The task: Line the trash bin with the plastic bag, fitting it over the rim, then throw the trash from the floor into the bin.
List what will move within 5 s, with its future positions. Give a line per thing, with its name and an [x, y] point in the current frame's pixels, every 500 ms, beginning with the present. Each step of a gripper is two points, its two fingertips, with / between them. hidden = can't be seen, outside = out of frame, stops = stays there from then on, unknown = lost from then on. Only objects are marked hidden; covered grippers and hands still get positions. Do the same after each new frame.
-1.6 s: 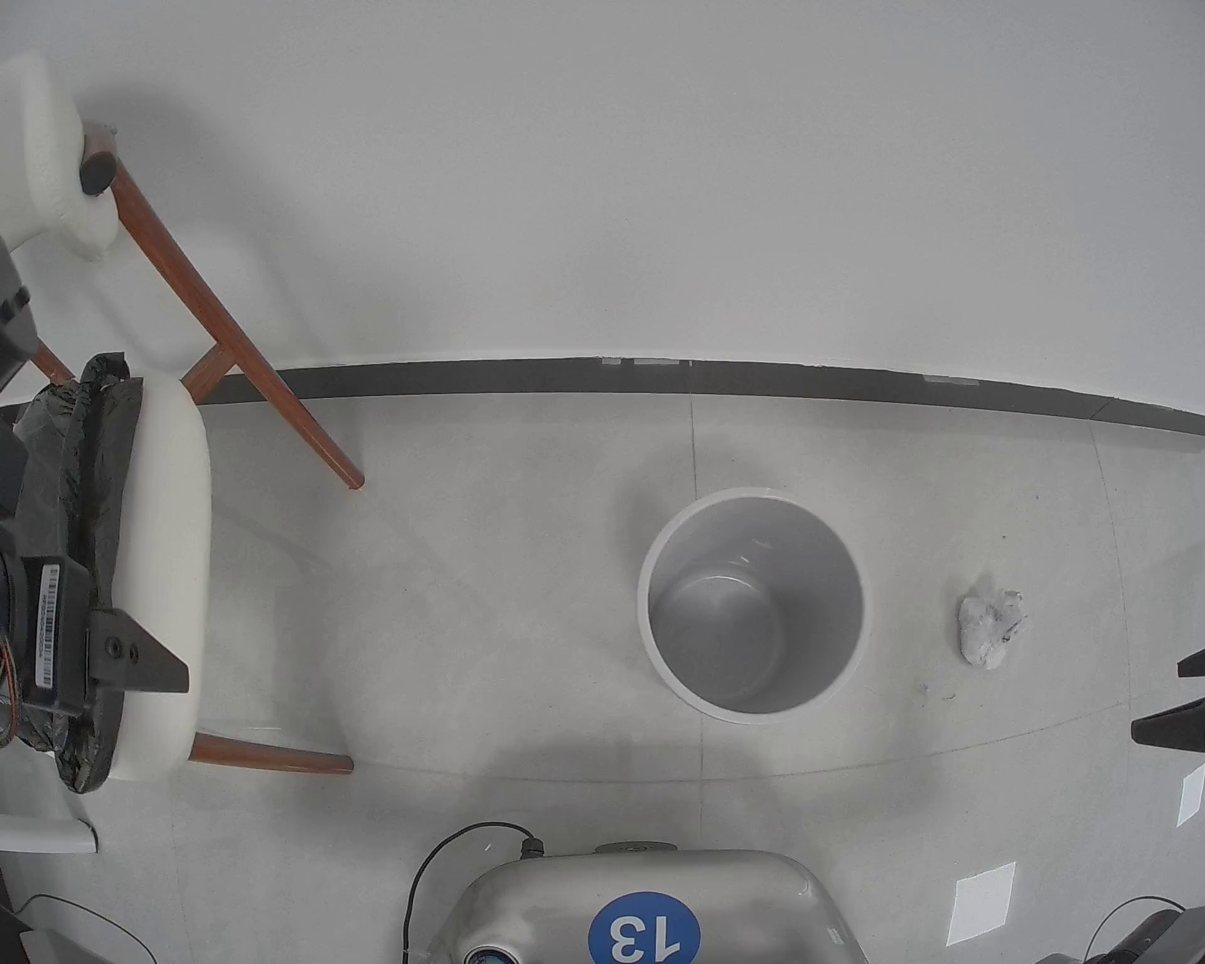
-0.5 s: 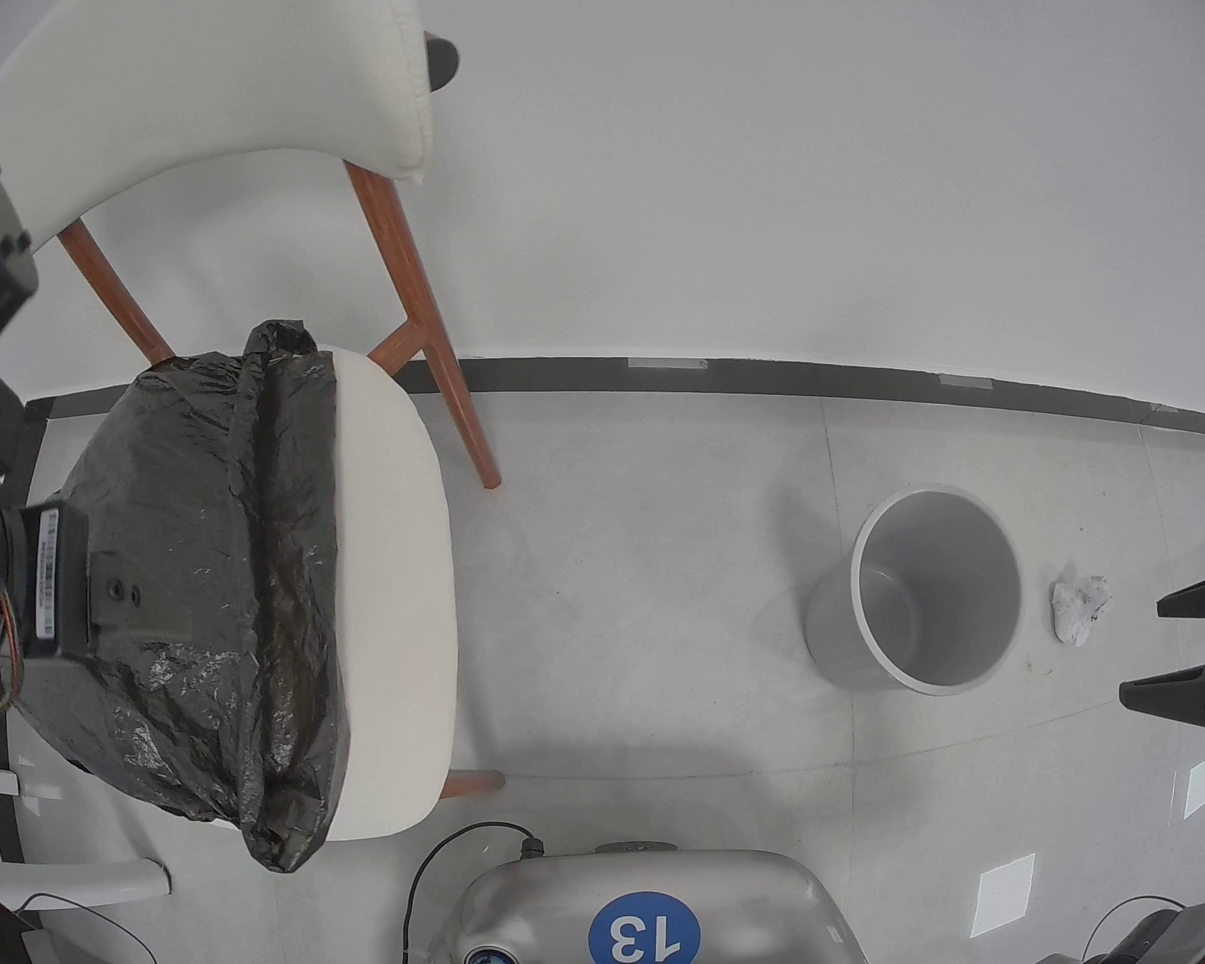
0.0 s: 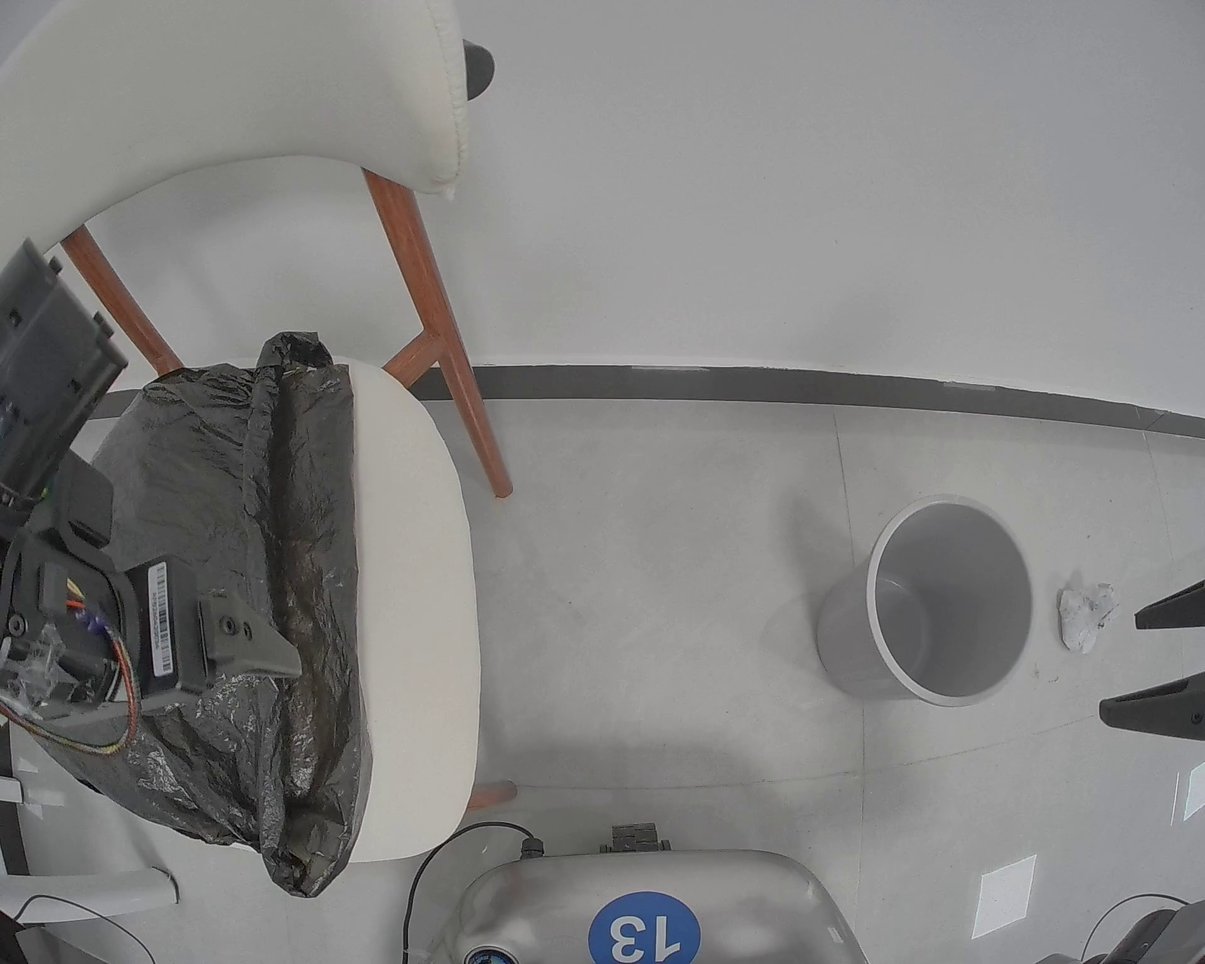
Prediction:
robot's left gripper: [164, 709]/[295, 680] [233, 689]/[344, 651] [263, 658]/[367, 615] [277, 666]/[378, 626] [309, 621]/[313, 619] [297, 620]/[320, 608] [271, 600]/[359, 538] [260, 566]/[332, 480] [280, 539]/[307, 504] [286, 548]/[290, 545] [292, 526]/[296, 523]
robot's right gripper: [1106, 701]/[1142, 619] [1086, 723]/[1119, 639] [1084, 725]/[1118, 643] [1091, 721]/[1125, 641] [1093, 719]/[1127, 640] [1092, 724]/[1125, 643] [1092, 724]/[1126, 643] [1092, 726]/[1125, 644] [1093, 726]/[1126, 644] [1091, 725]/[1124, 643] [1038, 709]/[1075, 624]

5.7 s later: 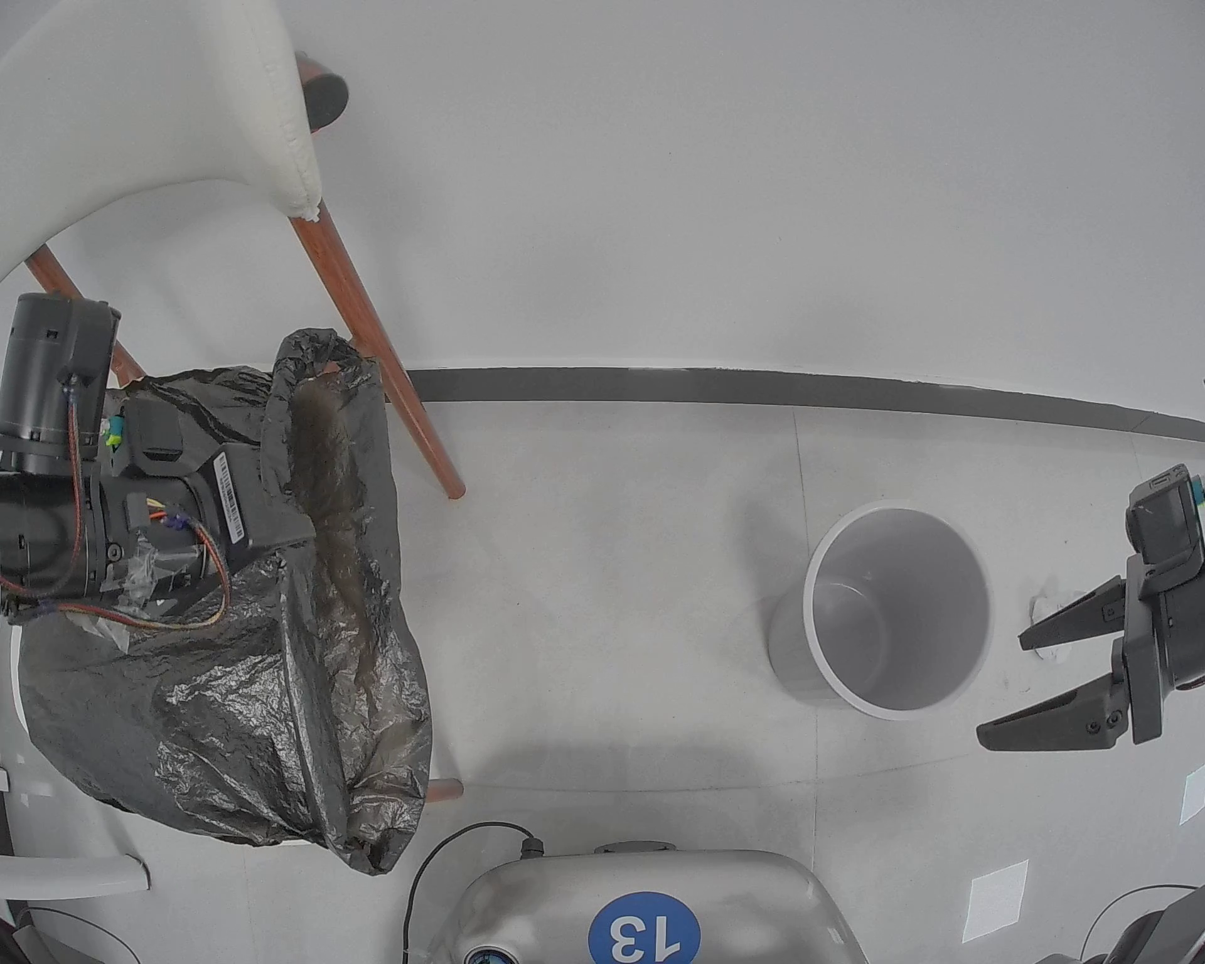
black plastic bag: [235, 606] [290, 603] [329, 596] [364, 587] [392, 580] [392, 583] [401, 584] [417, 584] [433, 584] [453, 580] [485, 584]
gray trash bin: [885, 610] [919, 604] [945, 596] [968, 588] [987, 582] [987, 582] [987, 582] [987, 582] [987, 582] [989, 578] [970, 581]
robot's left gripper: [308, 539]/[313, 536] [292, 533]/[296, 530] [291, 537]/[295, 534] [301, 546]/[305, 543] [308, 549]/[311, 546] [304, 568]/[307, 565] [303, 563]/[307, 560] [317, 572]/[321, 569] [350, 577]/[354, 575] [358, 582]/[363, 580] [401, 559]/[406, 557]
robot's right gripper: [983, 730]/[1026, 642] [958, 732]/[1003, 641] [910, 751]/[959, 650] [833, 722]/[892, 622] [673, 660]/[757, 579] [575, 567]/[670, 524] [580, 581]/[621, 561] [587, 597]/[590, 596] [660, 578]/[663, 577] [693, 573]/[697, 572] [717, 591]/[720, 591]

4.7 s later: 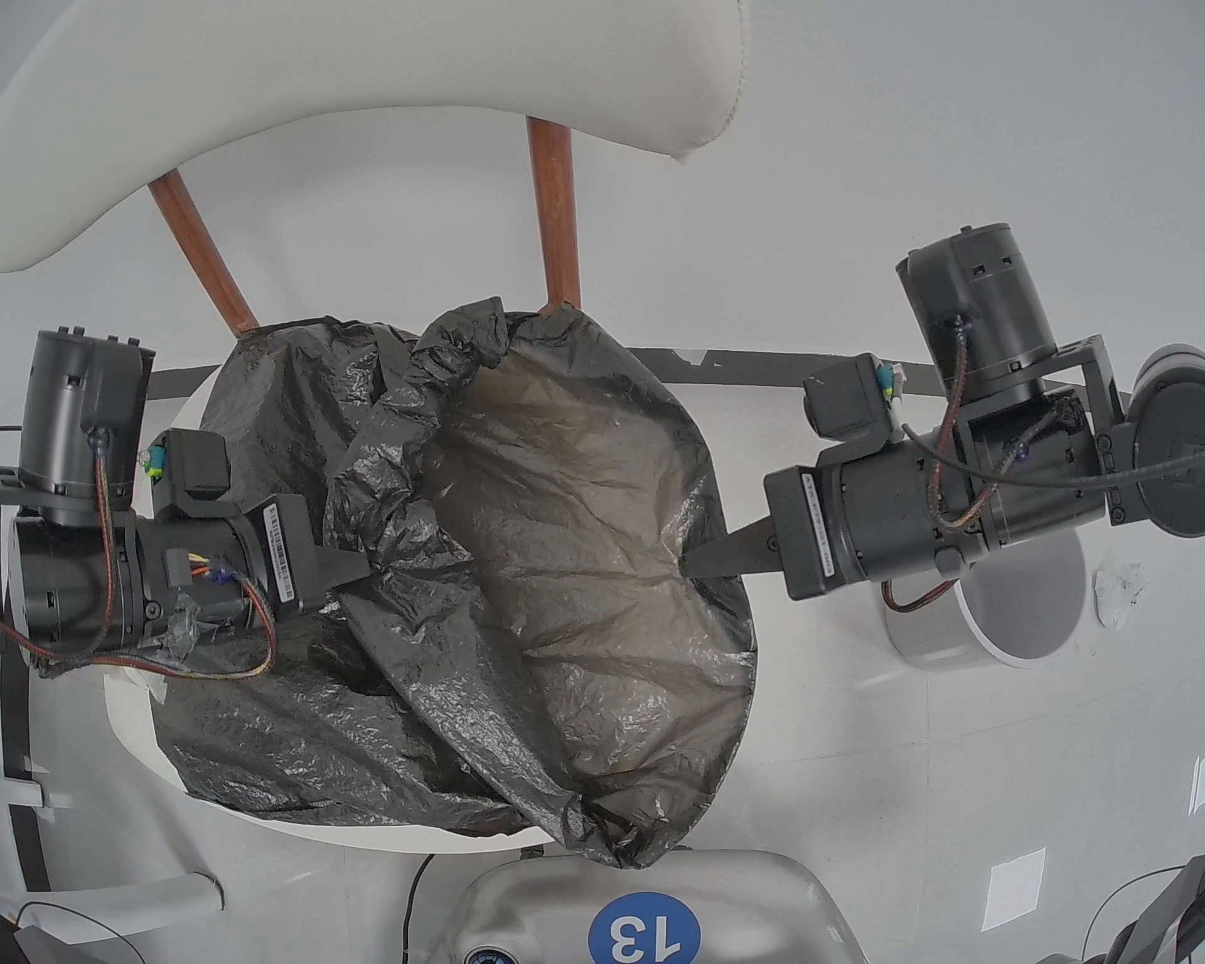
black plastic bag: [456, 576] [505, 589] [578, 585] [708, 581] [791, 586] [815, 574] [824, 572] [819, 583] [796, 573] [734, 509] [670, 465]
gray trash bin: [990, 576] [956, 584] [894, 591] [847, 597] hidden hidden hidden [593, 565] hidden hidden [593, 565]
robot's left gripper: [364, 573]/[368, 571] [429, 575]/[435, 574] [523, 584]/[529, 583] [655, 544]/[662, 543] [680, 520]/[687, 519] [684, 492]/[692, 490] [698, 486]/[707, 485] [653, 521]/[662, 520] [667, 579]/[676, 578] [526, 486]/[533, 483] [410, 364]/[414, 360]
robot's right gripper: [685, 567]/[689, 567] [746, 603]/[750, 602] [827, 575]/[829, 575] [929, 543]/[931, 543] [975, 535]/[976, 535] [1025, 537]/[1026, 537] [1033, 537]/[1034, 537] [1021, 550]/[1022, 551] [1012, 577]/[1013, 578] [955, 519]/[957, 520] [892, 351]/[894, 352]

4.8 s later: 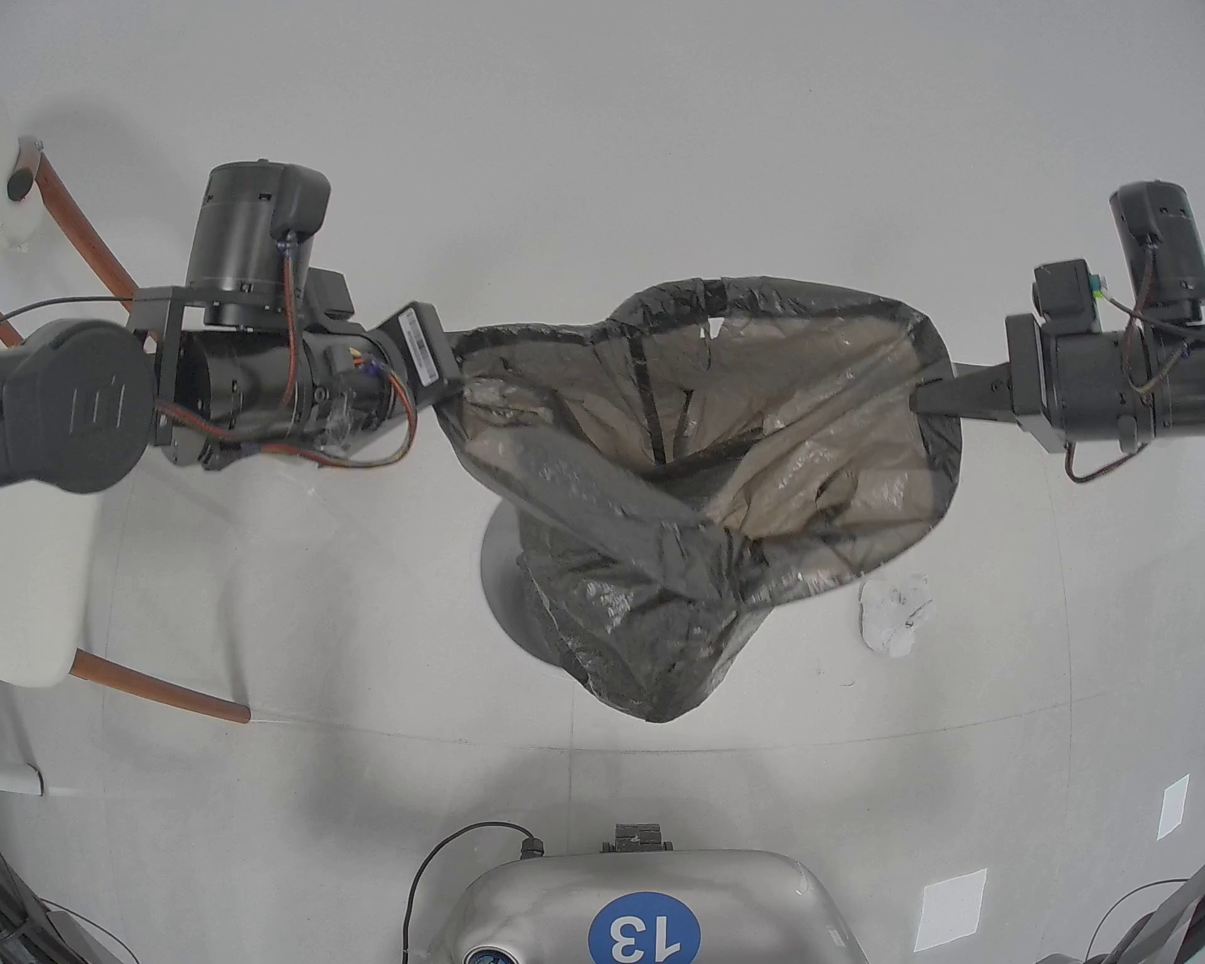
black plastic bag: [697, 471] [631, 456] [610, 426] [616, 453] [618, 480] [602, 505] [606, 527] [606, 608] [613, 638] [619, 668] [625, 699]
gray trash bin: [593, 565] [593, 565] [593, 565] [593, 565] [593, 565] [593, 565] [593, 565] [593, 608] [603, 627] [613, 646] [623, 665]
robot's left gripper: [448, 391]/[453, 388] [387, 377]/[391, 374] [367, 322]/[371, 319] [384, 357]/[388, 355] [405, 404]/[409, 402] [401, 442]/[404, 440] [429, 451]/[432, 449] [443, 594]/[446, 592] [439, 631]/[443, 630] [440, 712]/[444, 712] [448, 709]/[452, 710]
robot's right gripper: [913, 400]/[916, 402] [863, 330]/[865, 332] [848, 305]/[850, 307] [847, 326]/[849, 327] [815, 395]/[818, 397] [789, 424]/[791, 425] [787, 542]/[789, 542] [790, 655]/[793, 656] [796, 677]/[798, 677] [824, 722]/[827, 722] [832, 719]/[835, 720]

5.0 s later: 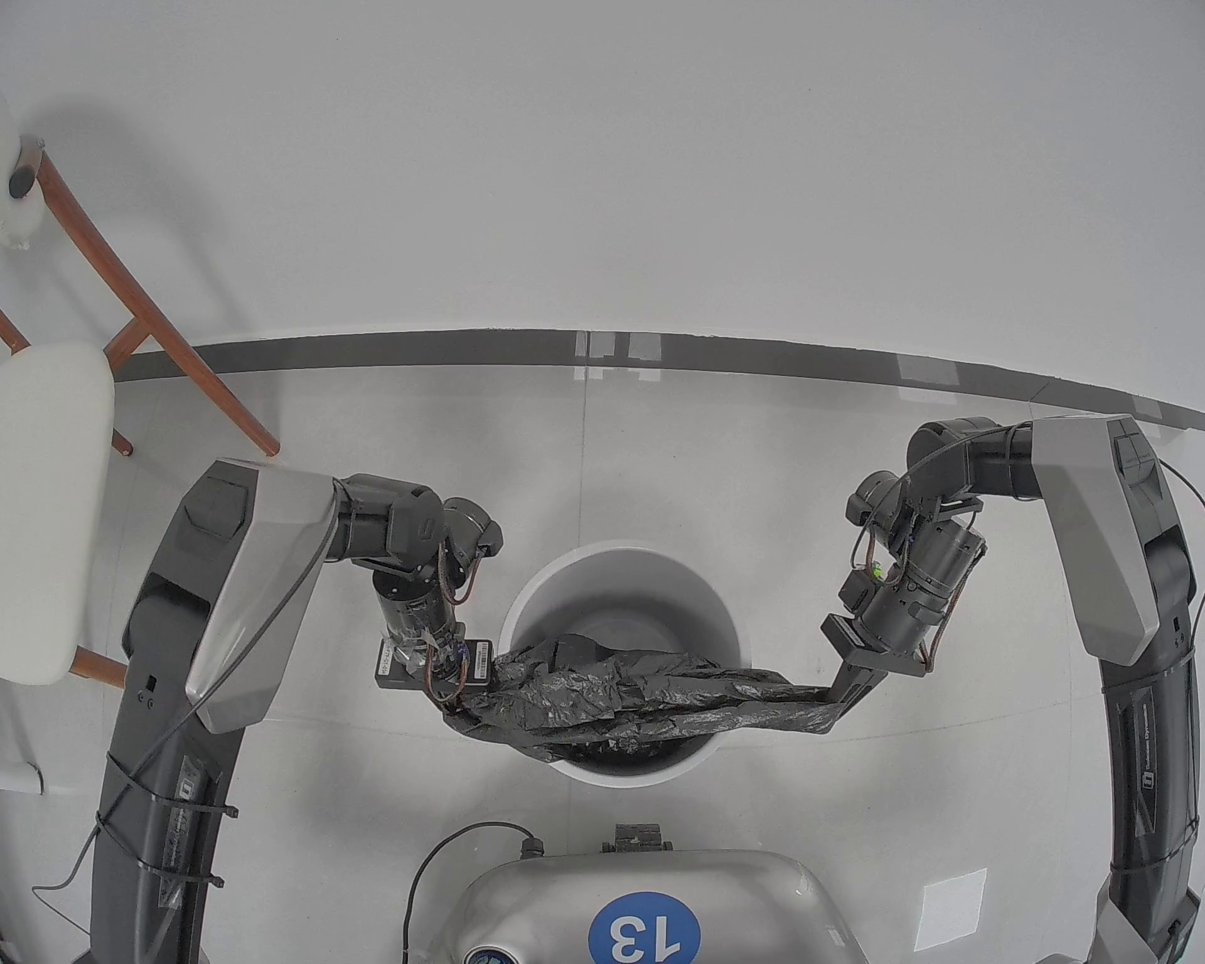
black plastic bag: [625, 699] [630, 701] [629, 706] [627, 708] [627, 708] [627, 708] [625, 680] [622, 603] [621, 563] stops
gray trash bin: [623, 665] [622, 663] [621, 663] [621, 663] [621, 663] [621, 663] [620, 635] [618, 563] [618, 525] stops
robot's left gripper: [448, 709]/[452, 710] [411, 700]/[498, 703] [322, 756]/[426, 770] [303, 740]/[420, 744] [293, 629]/[394, 658] [343, 625]/[445, 647] [378, 671]/[485, 685] [386, 653]/[493, 659] [401, 632]/[506, 627] [394, 656]/[491, 646] [398, 663]/[487, 644]
robot's right gripper: [832, 719]/[835, 720] [799, 710]/[871, 717] [854, 727]/[934, 737] [904, 675]/[979, 684] [976, 646]/[1026, 635] [954, 664]/[1002, 637] [963, 730]/[1008, 689] [980, 723]/[1023, 680] [957, 673]/[1003, 635] [917, 635]/[967, 605] [905, 629]/[957, 604]

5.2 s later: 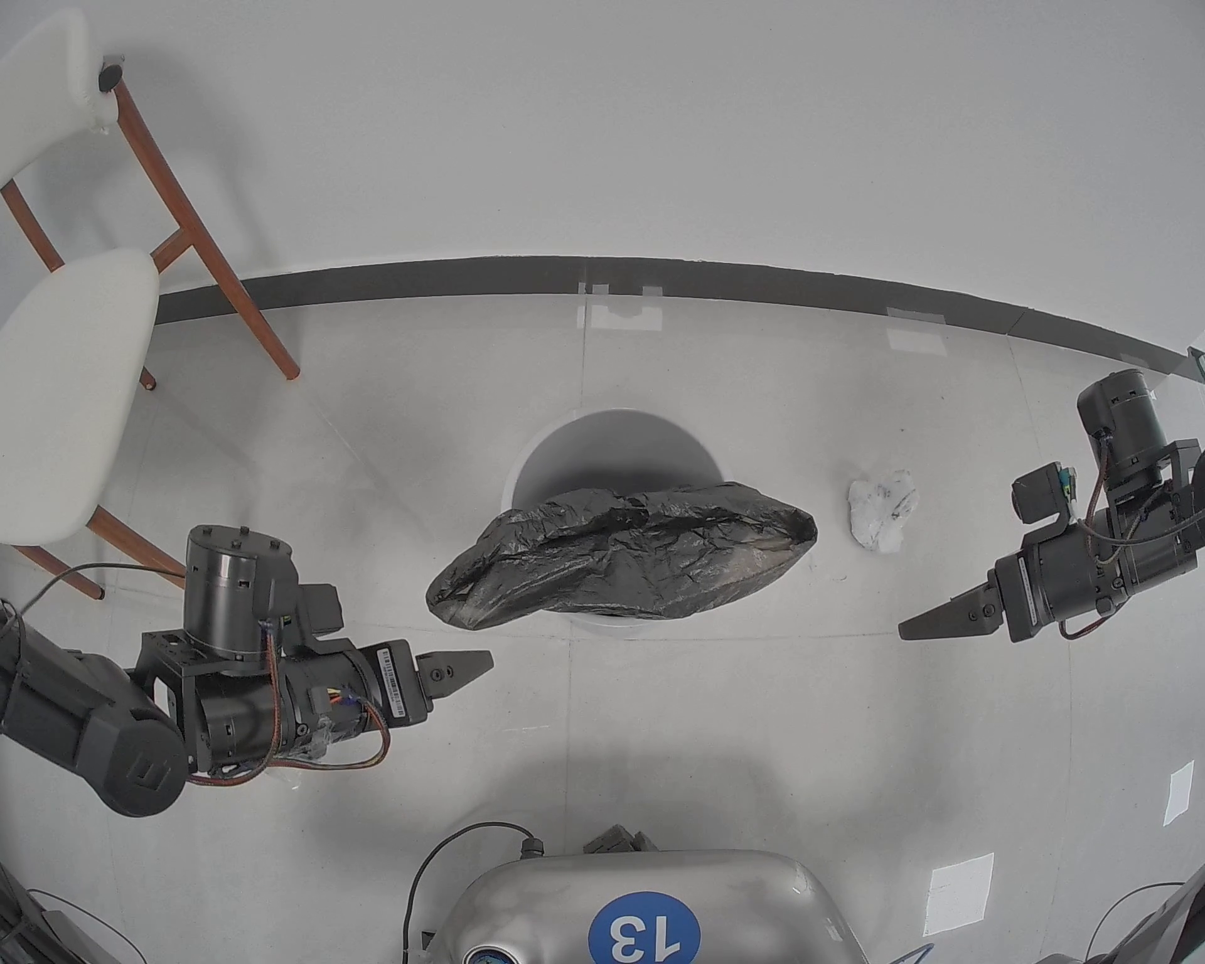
black plastic bag: [619, 554] [649, 617] [651, 621] [651, 621] [651, 621] [651, 621] [651, 621] [652, 616] [653, 609] stops
gray trash bin: [618, 516] [646, 574] [648, 578] [648, 578] [648, 578] [648, 578] [648, 578] [648, 570] [649, 561] stops
robot's left gripper: [400, 683]/[489, 667] [406, 716]/[496, 703] [445, 710]/[531, 697] [444, 739]/[528, 728] [446, 735]/[529, 724] [434, 723]/[518, 715] [403, 743]/[493, 751] [387, 736]/[480, 751] [383, 730]/[476, 745] [411, 694]/[497, 697] [438, 681]/[518, 679]
robot's right gripper: [905, 632]/[957, 606] [908, 634]/[960, 609] [915, 665]/[965, 634] [908, 630]/[946, 601] [906, 648]/[939, 624] [911, 647]/[944, 627] [914, 652]/[946, 631] [917, 659]/[949, 637] [922, 658]/[953, 635] [923, 651]/[954, 627] [926, 639]/[956, 616]

